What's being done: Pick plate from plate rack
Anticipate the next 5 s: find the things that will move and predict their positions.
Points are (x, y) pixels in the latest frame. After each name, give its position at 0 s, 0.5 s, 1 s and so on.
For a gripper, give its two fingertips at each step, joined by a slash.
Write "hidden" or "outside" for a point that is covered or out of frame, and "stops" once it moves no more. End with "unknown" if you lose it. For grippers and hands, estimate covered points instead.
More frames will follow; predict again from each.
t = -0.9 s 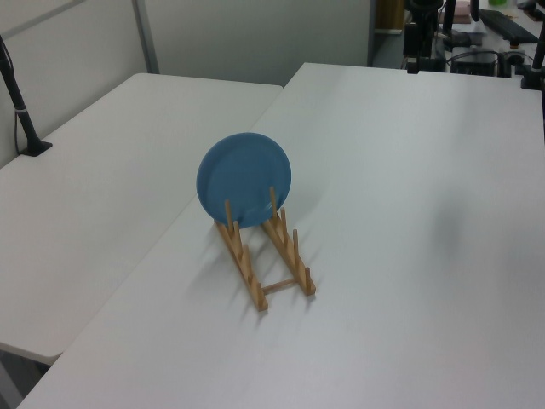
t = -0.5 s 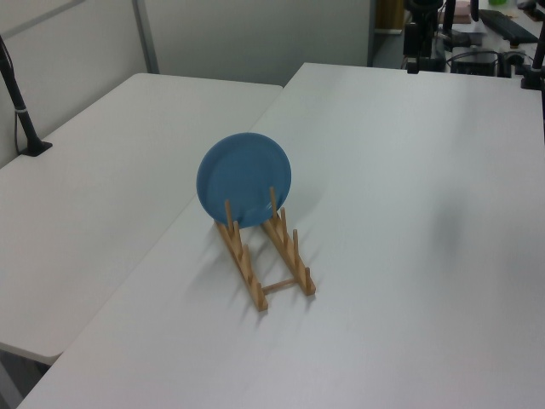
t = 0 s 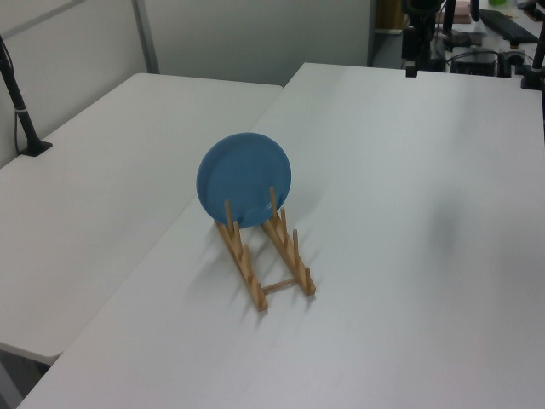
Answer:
blue plate: (244, 180) (244, 180) (244, 180) (244, 180) (244, 180) (244, 180) (241, 176) (240, 139) (246, 115) (297, 123) (376, 145)
gripper: (424, 61)/(412, 77) (399, 71)/(387, 88) (330, 104)/(305, 122) (296, 117)/(272, 140) (283, 137)/(269, 156) (278, 142)/(271, 152) (273, 142)/(272, 144) (270, 113)/(268, 115) (284, 87)/(282, 89) (315, 93)/(314, 95) (376, 113)/(377, 114)

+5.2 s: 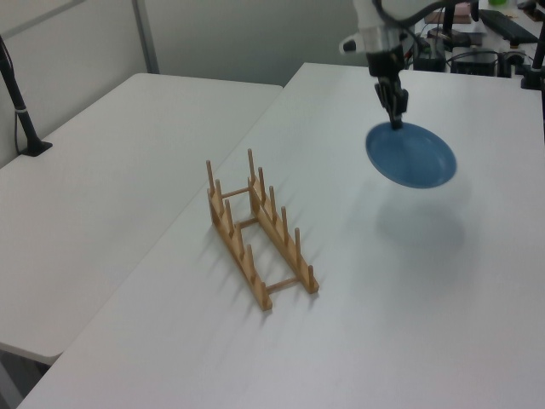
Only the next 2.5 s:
blue plate: (410, 155) (425, 188) (428, 203) (430, 209) stops
gripper: (395, 127)/(396, 127) (406, 167)/(407, 167) (409, 182)/(412, 183) (394, 155)/(408, 165) (396, 87)/(397, 104) (413, 51)/(400, 68)

